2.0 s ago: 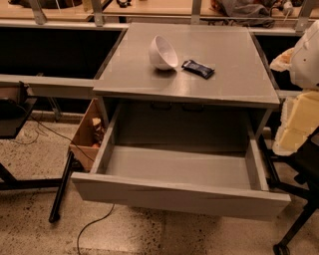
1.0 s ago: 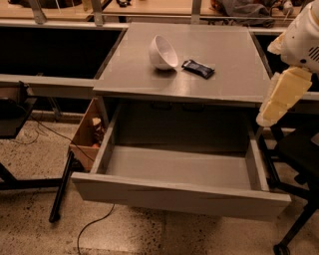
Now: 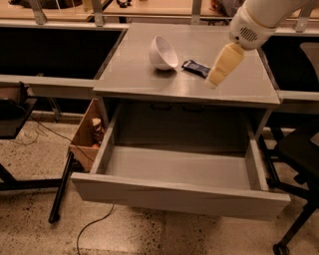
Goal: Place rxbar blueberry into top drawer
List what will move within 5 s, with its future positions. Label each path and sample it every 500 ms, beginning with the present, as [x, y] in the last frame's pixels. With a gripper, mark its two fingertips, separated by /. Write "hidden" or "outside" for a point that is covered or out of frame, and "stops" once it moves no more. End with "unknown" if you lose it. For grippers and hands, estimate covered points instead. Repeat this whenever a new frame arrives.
robot gripper with yellow fingers: [210, 85]/[231, 34] [198, 79]/[221, 35] [186, 73]/[210, 35] [180, 69]/[205, 37] [185, 69]/[210, 40] [183, 72]/[208, 45] [185, 76]/[208, 51] [186, 81]/[209, 56] [185, 78]/[209, 53] [183, 69]/[206, 45] [178, 67]/[202, 42]

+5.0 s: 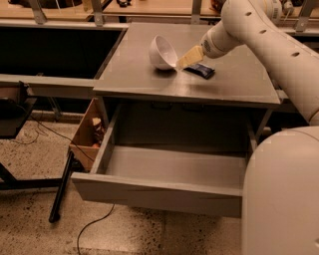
dark blue rxbar snack bar: [198, 69] [198, 69] [198, 69] [197, 69] [193, 69] [196, 69] [208, 66] [219, 65] [224, 66] [211, 85] [196, 109]
robot gripper with yellow fingers: [178, 67]/[202, 42] [178, 72]/[201, 47] [177, 75]/[200, 51] [181, 77]/[200, 57] [184, 77]/[196, 63] [193, 74]/[199, 65] [206, 72]/[211, 62] [218, 71]/[223, 61] [227, 75]/[231, 64] [214, 96]/[218, 83] [198, 119]/[201, 106]

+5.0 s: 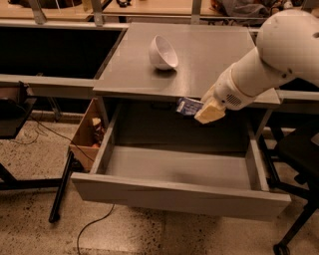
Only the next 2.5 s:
dark blue rxbar snack bar: [196, 109] [185, 121] [179, 127] [174, 131] [179, 156] [186, 178]
robot gripper with yellow fingers: [198, 119]/[201, 106] [187, 130]/[190, 117] [180, 135]/[183, 123] [175, 139]/[178, 128] [174, 148]/[181, 124] [175, 155]/[185, 118]

